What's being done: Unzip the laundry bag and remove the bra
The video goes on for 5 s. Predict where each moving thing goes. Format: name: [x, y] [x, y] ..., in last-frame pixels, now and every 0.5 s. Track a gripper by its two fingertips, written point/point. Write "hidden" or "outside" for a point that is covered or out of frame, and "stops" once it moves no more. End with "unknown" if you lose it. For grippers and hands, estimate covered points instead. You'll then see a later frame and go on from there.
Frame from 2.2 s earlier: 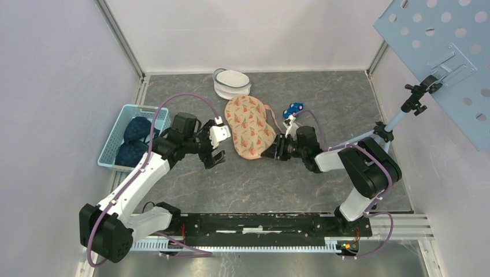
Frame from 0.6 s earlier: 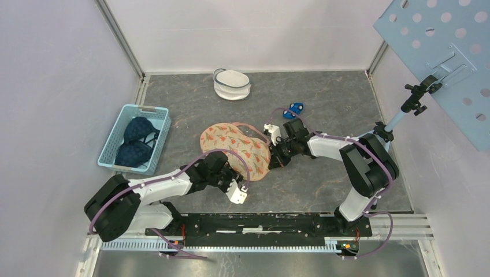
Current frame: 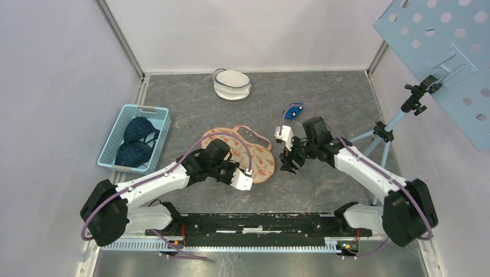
peach patterned laundry bag: [239, 155] [244, 155] [244, 155] [240, 155] [236, 155] [228, 149] [225, 155] [228, 154] stops
robot's left gripper: [240, 175]/[240, 175] [242, 171]/[242, 171] [243, 168]/[243, 168] [241, 160]/[243, 167] [242, 164]/[245, 174] [240, 150]/[243, 159] [240, 156]/[243, 163] [240, 159]/[241, 162] [242, 158]/[242, 159] [244, 162]/[245, 163] [245, 164]/[246, 166]
robot's right gripper: [280, 168]/[284, 154] [270, 182]/[271, 162] [260, 178]/[260, 166] [258, 171]/[258, 171] [253, 167]/[253, 167] [249, 160]/[249, 160] [251, 164]/[251, 164] [251, 163]/[251, 163] [250, 165]/[250, 165] stops

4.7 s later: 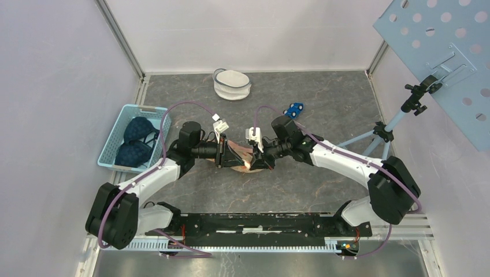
peach patterned laundry bag: [234, 156] [228, 156] [222, 156] stops
robot's right gripper: [249, 167]/[249, 167] [247, 164]/[247, 164] [247, 160]/[247, 160] [246, 160]/[246, 160] [245, 166]/[244, 162] [244, 164]/[244, 164] [242, 164]/[242, 164] [247, 162]/[247, 151] [246, 162]/[247, 158] [243, 161]/[244, 159] [244, 158]/[245, 156]

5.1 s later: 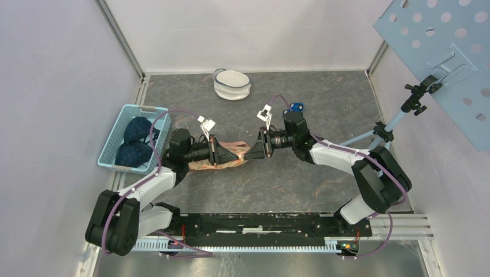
robot's right gripper: [244, 157]/[245, 155] [244, 157]/[245, 156] [244, 157]/[245, 157] [244, 157]/[244, 157] [252, 153]/[252, 153] [254, 155]/[254, 155] [254, 161]/[254, 161] [249, 168]/[251, 164] [243, 154]/[249, 149] [246, 152]/[247, 152] [250, 153]/[250, 153]

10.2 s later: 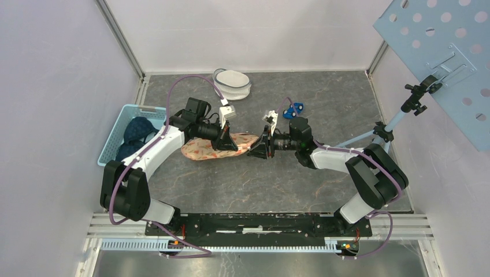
peach patterned laundry bag: [218, 147] [218, 146] [218, 145] [218, 146] [218, 146] [224, 145] [235, 142] stops
robot's left gripper: [238, 149]/[238, 149] [237, 149]/[237, 149] [235, 149]/[235, 149] [235, 151]/[235, 151] [235, 152]/[235, 152] [232, 154]/[232, 154] [231, 153]/[232, 158] [235, 162]/[235, 175] [240, 164]/[241, 173] [237, 170]/[237, 170] [230, 158]/[230, 161]
robot's right gripper: [246, 153]/[247, 150] [247, 152]/[247, 152] [248, 153]/[248, 153] [247, 155]/[247, 155] [246, 155]/[246, 154] [249, 157]/[249, 157] [250, 171]/[250, 171] [248, 174]/[248, 174] [247, 174]/[247, 174] [250, 171]/[250, 171] [250, 171]/[250, 171]

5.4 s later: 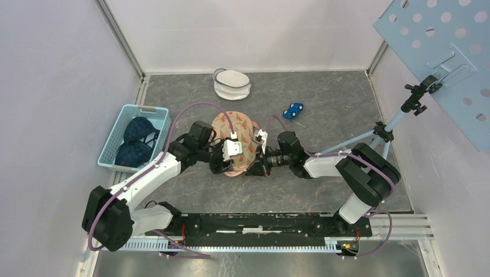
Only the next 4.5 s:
peach patterned laundry bag: [235, 142] [235, 142] [236, 142] [238, 143] [241, 144] [242, 143] [247, 147] [247, 148] [248, 149] [247, 155]
robot's left gripper: [232, 157]/[233, 169] [237, 170]/[237, 170] [228, 163]/[228, 164] [236, 160]/[236, 170] [237, 170]/[238, 174] [233, 169]/[233, 169] [230, 164]/[231, 172] [236, 172]/[236, 172] [228, 168]/[228, 168] [229, 163]/[230, 173]
robot's right gripper: [245, 173]/[245, 173] [244, 173]/[244, 173] [251, 168]/[251, 168] [246, 174]/[246, 174] [244, 173]/[244, 173] [251, 168]/[251, 168] [247, 173]/[247, 173] [246, 174]/[246, 174] [253, 168]/[253, 168] [250, 171]/[250, 171]

